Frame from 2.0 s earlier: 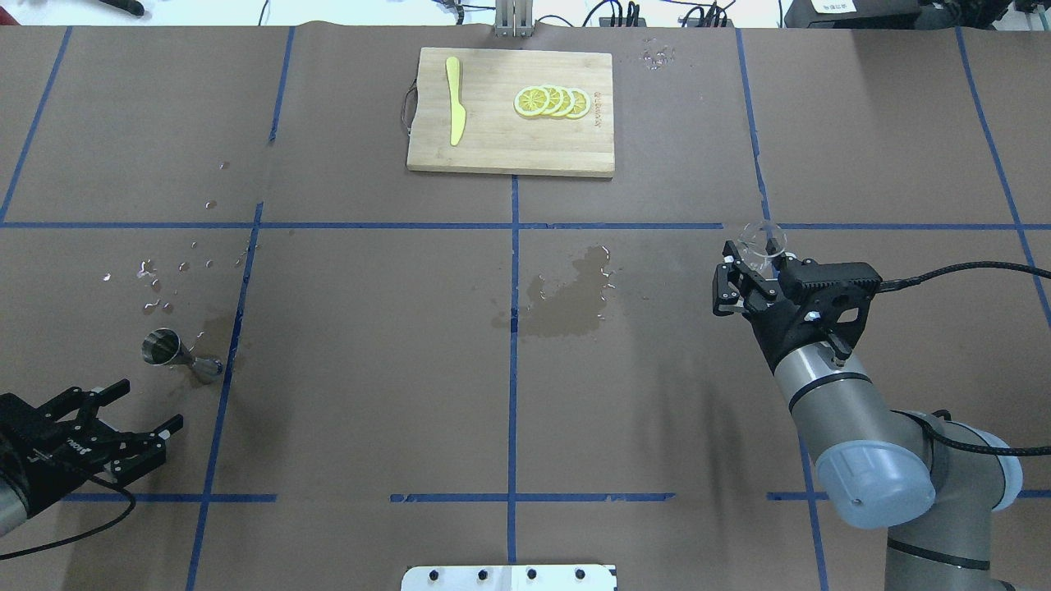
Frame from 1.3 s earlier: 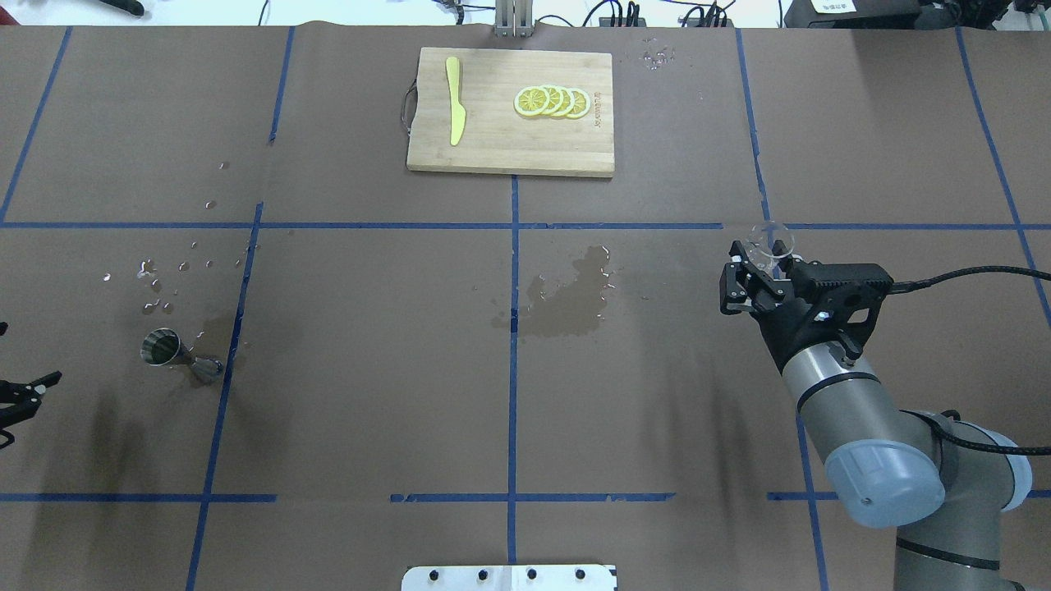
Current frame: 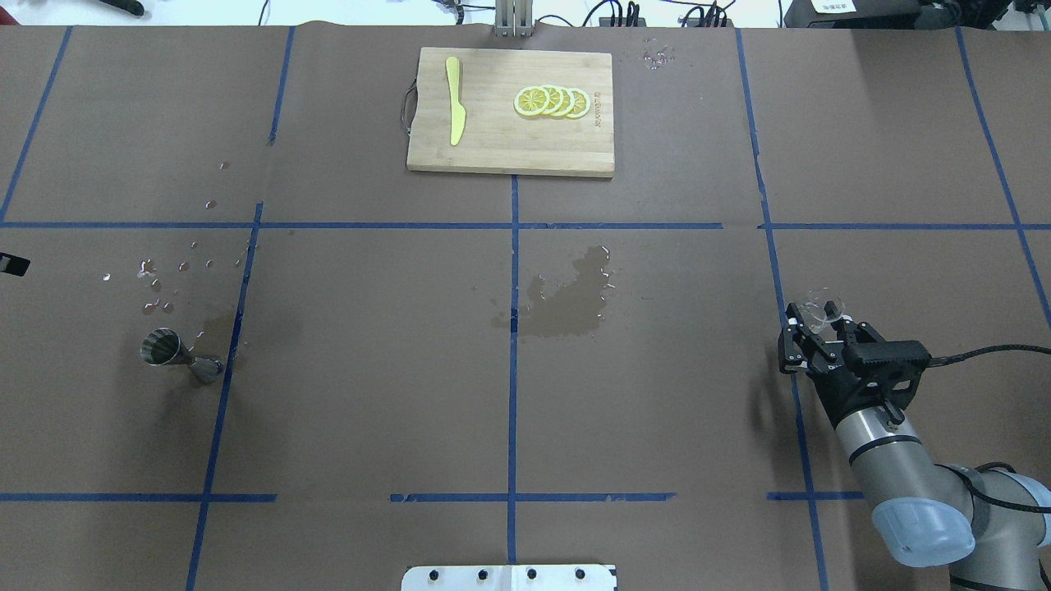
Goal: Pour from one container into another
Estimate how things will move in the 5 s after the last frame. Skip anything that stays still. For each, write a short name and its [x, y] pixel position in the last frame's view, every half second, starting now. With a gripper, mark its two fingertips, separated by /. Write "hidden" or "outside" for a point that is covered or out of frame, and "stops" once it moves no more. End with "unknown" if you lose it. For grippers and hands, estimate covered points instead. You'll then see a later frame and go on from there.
small clear glass cup: [816, 315] [816, 328] [816, 337] stops
robot's right gripper: [790, 303]/[824, 302] [788, 317]/[821, 315] [787, 326]/[820, 324] [786, 329]/[819, 327] [782, 332]/[824, 329] [779, 334]/[827, 331] [778, 334]/[826, 331] [774, 335]/[825, 332] [773, 339]/[826, 336] [774, 343]/[832, 339] [811, 372]/[870, 363]

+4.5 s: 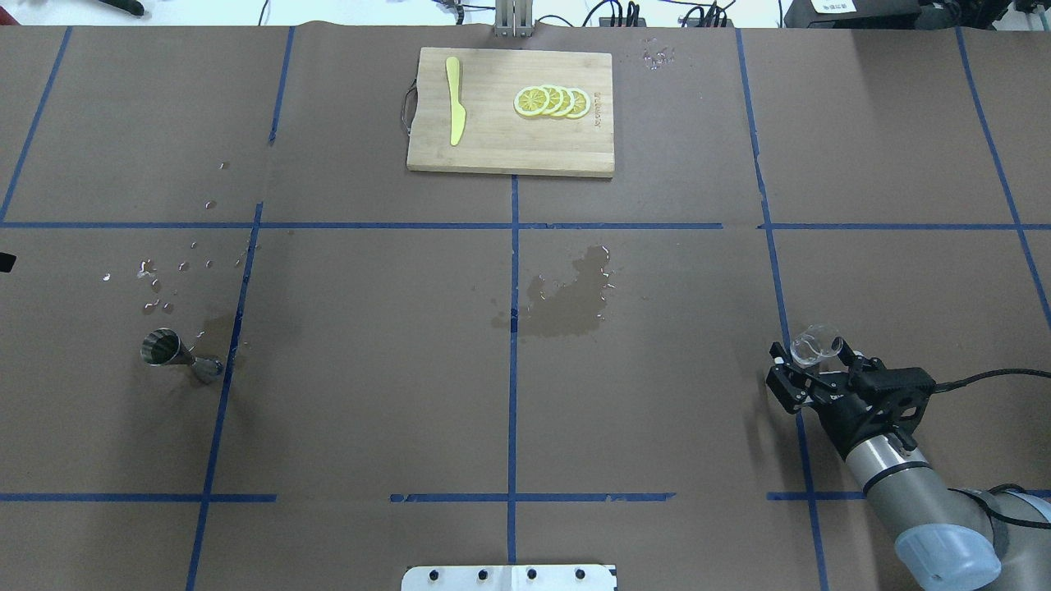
robot's left gripper: outside/[11, 265] outside/[11, 269] outside/[14, 266] outside/[17, 274] outside/[3, 274] outside outside outside outside stops
robot's right gripper: [775, 344]/[833, 339] [812, 373]/[871, 364] [860, 379]/[918, 372] [975, 337]/[1033, 326] outside outside outside outside outside outside outside

